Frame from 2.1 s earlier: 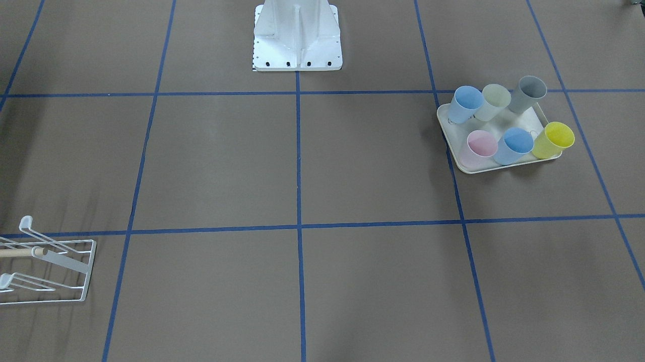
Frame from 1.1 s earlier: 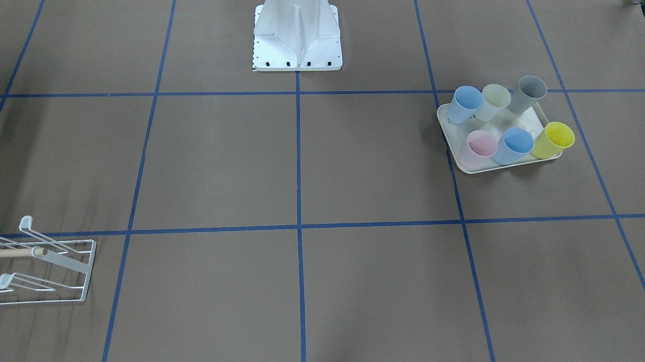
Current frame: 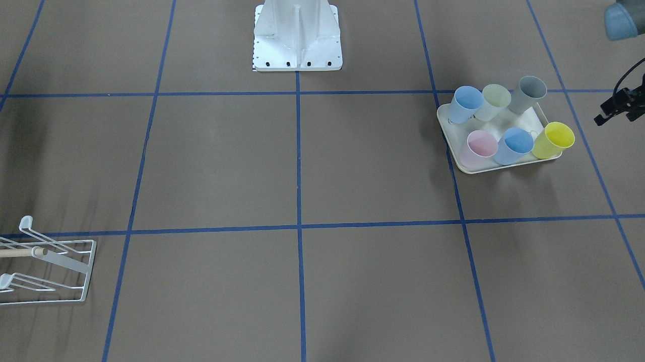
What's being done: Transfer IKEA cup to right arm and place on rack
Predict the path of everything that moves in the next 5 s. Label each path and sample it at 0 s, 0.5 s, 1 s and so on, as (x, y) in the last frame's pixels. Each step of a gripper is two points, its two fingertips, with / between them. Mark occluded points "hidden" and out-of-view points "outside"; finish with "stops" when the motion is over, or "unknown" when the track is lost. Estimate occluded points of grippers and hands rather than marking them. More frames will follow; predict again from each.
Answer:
yellow cup: (553, 141) (553, 141) (553, 141) (552, 140) (558, 145) (581, 163) (605, 181) (569, 188) (506, 176) (438, 155) (369, 135)
robot's left gripper: (625, 120)/(595, 123) (595, 132)/(567, 136) (583, 135)/(559, 137) (571, 135)/(552, 137) (565, 135)/(565, 135) (603, 140)/(603, 140) (620, 170)/(620, 170) (555, 180)/(554, 180) (466, 172)/(466, 173) (406, 157)/(406, 157) (354, 129)/(354, 129)
robot's right gripper: outside outside outside outside outside outside (29, 192)/outside (87, 203)/(51, 208) (146, 181)/(125, 187) (216, 149)/(206, 162) (268, 119)/(260, 135)

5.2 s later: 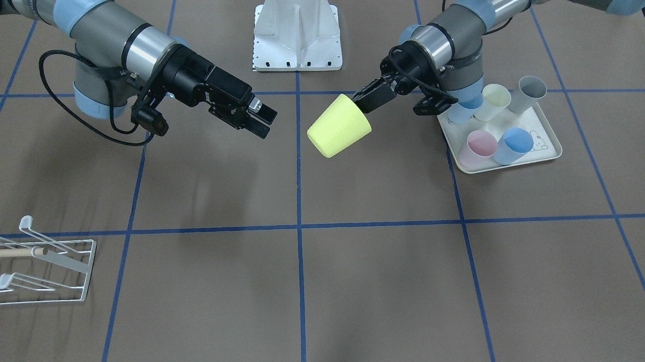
yellow cup: (339, 126) (320, 118) (306, 112) (302, 111) (279, 127) (243, 153) (208, 179) hidden hidden hidden hidden
robot's left gripper: (335, 122)/(335, 122) (310, 110)/(310, 110) (303, 109)/(304, 109) (299, 108)/(299, 108) (298, 111)/(301, 111) (302, 110)/(312, 107) (304, 113)/(311, 106) (311, 123)/(302, 110) (333, 106)/(309, 92) (361, 108)/(332, 97) (371, 108)/(341, 99)
robot's right gripper: (275, 117)/(269, 132) (286, 116)/(280, 129) (298, 111)/(291, 125) (299, 120)/(292, 132) (301, 126)/(295, 134) (292, 135)/(287, 144) (209, 193)/(205, 200) (65, 258)/(48, 261) outside outside outside

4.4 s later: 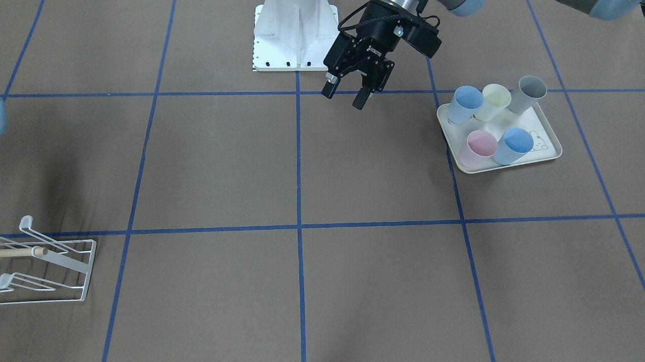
robot's left gripper: (355, 108)/(328, 97) (370, 108)/(340, 99) (372, 109)/(343, 101) (372, 108)/(342, 99) (372, 108)/(343, 99) (390, 113)/(357, 105) (484, 119)/(444, 119) (560, 104)/(519, 104) (566, 124)/(529, 124) (567, 135)/(532, 136) (549, 142)/(517, 144)
robot's right gripper: outside outside outside outside outside outside outside (45, 198)/(9, 205) (125, 179)/(92, 187) (153, 174)/(119, 182) (160, 171)/(126, 180)

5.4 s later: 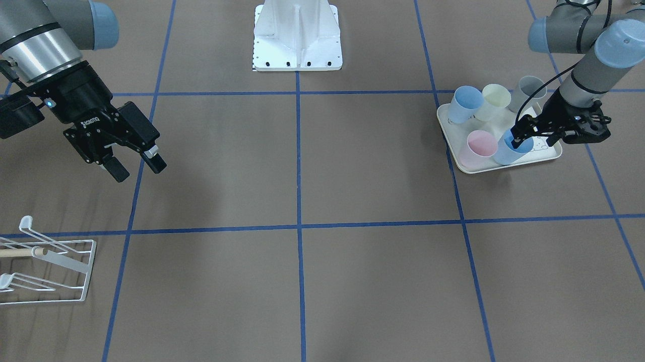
light blue cup: (514, 146) (514, 147) (526, 153) (540, 159) (495, 154) (414, 140) (333, 127) (313, 118) (311, 112) (303, 108) (293, 105)
robot's left gripper: (544, 145)/(514, 146) (531, 145)/(524, 146) (538, 130)/(537, 131) (565, 137)/(564, 138) (528, 171)/(528, 171) (426, 167)/(426, 167) (340, 128)/(340, 128) (315, 102)/(315, 102) (316, 108)/(317, 107) (306, 103)/(306, 103) (295, 100)/(296, 100)
robot's right gripper: (161, 169)/(127, 178) (161, 169)/(127, 178) (162, 168)/(128, 177) (169, 162)/(137, 172) (189, 150)/(161, 161) (206, 124)/(190, 141) (219, 106)/(212, 127) (236, 101)/(232, 122) (249, 100)/(244, 120) (259, 99)/(254, 119) (268, 105)/(261, 123)

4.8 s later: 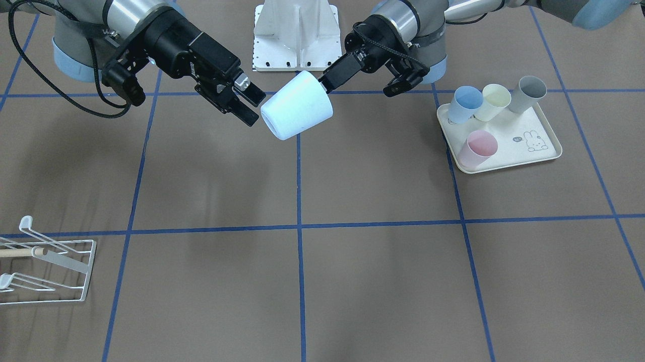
light blue cup: (297, 106) (287, 104) (279, 102) (277, 100) (281, 99) (285, 98) (202, 144) (105, 192) (30, 214) hidden hidden
robot's left gripper: (300, 101)/(300, 101) (290, 101)/(291, 100) (286, 99)/(286, 99) (281, 96)/(281, 96) (279, 95)/(282, 93) (283, 96)/(294, 87) (287, 98)/(300, 87) (296, 113)/(295, 95) (331, 147)/(315, 139) (357, 163)/(336, 161) (364, 169)/(341, 168)
robot's right gripper: (266, 104)/(259, 123) (269, 105)/(262, 123) (271, 107)/(263, 125) (272, 108)/(264, 125) (282, 117)/(275, 129) (277, 122)/(271, 134) (218, 153)/(215, 166) (95, 214)/(87, 223) outside outside outside

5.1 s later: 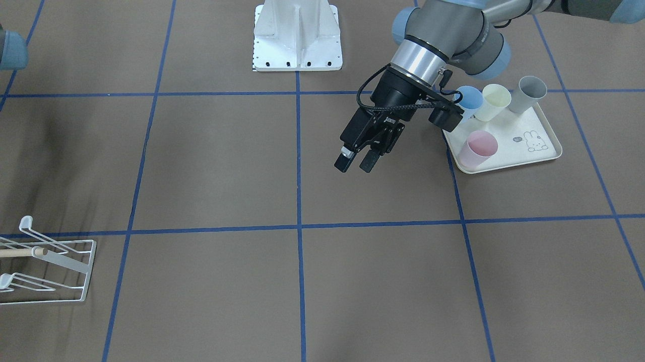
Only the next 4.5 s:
robot's left gripper: (364, 170)/(341, 169) (366, 172)/(343, 171) (371, 174)/(349, 174) (372, 174)/(351, 174) (372, 174)/(350, 174) (372, 173)/(350, 174) (372, 174)/(350, 174) (372, 174)/(351, 174) (373, 174)/(352, 175) (376, 176)/(355, 177)

